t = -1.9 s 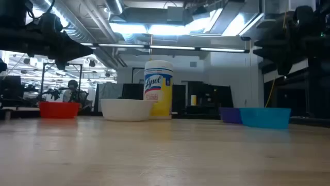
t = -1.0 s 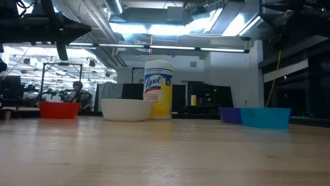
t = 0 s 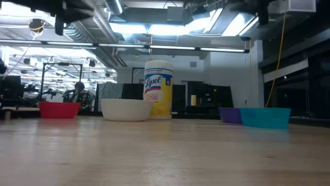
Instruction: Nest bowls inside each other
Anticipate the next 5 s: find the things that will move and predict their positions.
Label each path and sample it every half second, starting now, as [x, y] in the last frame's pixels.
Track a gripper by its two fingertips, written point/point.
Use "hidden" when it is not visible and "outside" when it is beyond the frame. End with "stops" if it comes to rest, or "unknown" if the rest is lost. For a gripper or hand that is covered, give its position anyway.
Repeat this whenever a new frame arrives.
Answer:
purple bowl: [236, 116] [236, 116] [236, 116] [236, 116] [236, 116] [238, 116] [221, 98] [178, 44] hidden hidden hidden
teal bowl: [265, 118] [265, 118] [265, 118] [265, 118] [265, 118] [266, 118] [269, 118] [272, 118] stops
robot's left gripper: [95, 22]/[96, 17] [94, 51]/[96, 50] [96, 59]/[97, 59] [96, 58]/[97, 57] [93, 59]/[94, 58] [92, 60]/[93, 59] [92, 60]/[93, 59] [116, 37]/[116, 35] outside outside outside
robot's right gripper: [227, 8]/[229, 14] [218, 48]/[222, 49] [209, 72]/[214, 73] [224, 102]/[230, 102] [222, 105]/[228, 105] [225, 115]/[232, 116] [211, 105]/[212, 105] [164, 25]/[164, 25] outside outside outside

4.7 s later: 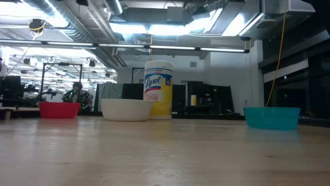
purple bowl: hidden hidden hidden hidden hidden hidden hidden hidden [119, 64] [114, 85] hidden
robot's left gripper: outside outside outside outside outside outside outside outside [113, 58]/[113, 58] [116, 89]/[116, 89] [121, 92]/[121, 92]

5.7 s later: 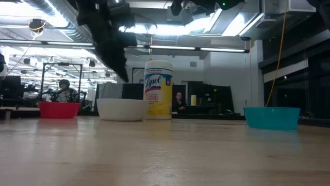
teal bowl: [272, 118] [272, 118] [272, 118] [272, 118] [272, 118] [272, 118] [267, 118] [256, 117] [238, 111] [223, 92] [226, 67]
robot's left gripper: [128, 81]/[127, 80] [154, 1]/outside outside outside outside outside outside outside outside outside outside
robot's right gripper: outside outside outside [298, 61]/[292, 69] [295, 75]/[293, 84] [277, 80]/[276, 87] [257, 106]/[259, 110] [240, 113]/[243, 115] [238, 112]/[238, 112] [213, 78]/[213, 78] [221, 70]/[221, 70]

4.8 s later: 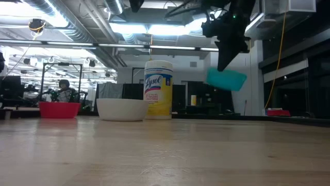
teal bowl: [226, 79] [225, 48] [224, 17] [217, 7] [206, 13] [200, 18] [198, 21] [191, 24] [184, 23] [180, 23] [170, 30]
robot's left gripper: outside [163, 2]/outside [160, 5]/outside outside [151, 2]/[153, 0] outside [181, 15]/[184, 14] [180, 17]/[183, 15] [174, 21]/[177, 18] [174, 21]/[174, 21] [167, 27]/[167, 27]
robot's right gripper: [220, 72]/[220, 72] [237, 68]/[237, 68] [233, 21]/[233, 21] [227, 15]/[227, 15] [215, 22]/[215, 22] [212, 24]/[212, 24] [211, 25]/[211, 25] [203, 32]/[203, 32] [193, 25]/[193, 25] [190, 28]/[189, 27] [185, 13]/[183, 7]

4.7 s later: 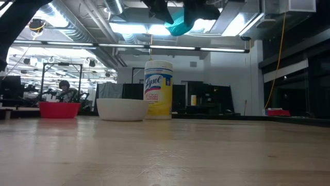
teal bowl: [179, 23] [164, 35] [149, 36] [152, 65] [140, 80] [124, 90] [117, 98] [119, 98] hidden hidden hidden
robot's left gripper: [173, 22]/[173, 22] [160, 37]/[160, 37] [147, 38]/[147, 38] [147, 68]/[147, 68] [127, 78]/[127, 78] [120, 90]/[120, 90] [112, 98]/[112, 98] [114, 97]/[114, 97] [119, 95]/[122, 92] [152, 23]/[154, 15] outside
robot's right gripper: [190, 28]/[187, 24] outside outside outside outside outside outside outside outside outside [313, 19]/[301, 31]

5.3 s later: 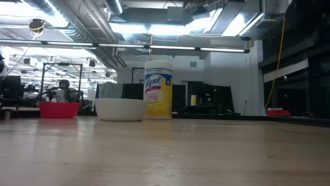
green bowl: hidden hidden hidden hidden [328, 118] [328, 118] [328, 118] [325, 116] [301, 103] [224, 56] [192, 21]
robot's left gripper: outside outside outside outside outside outside outside outside outside outside [138, 10]/[143, 8]
robot's right gripper: outside outside outside outside [324, 106]/[324, 106] [303, 90]/[303, 91] outside outside [326, 118]/[327, 118] [233, 62]/[233, 62] [202, 12]/[202, 12]

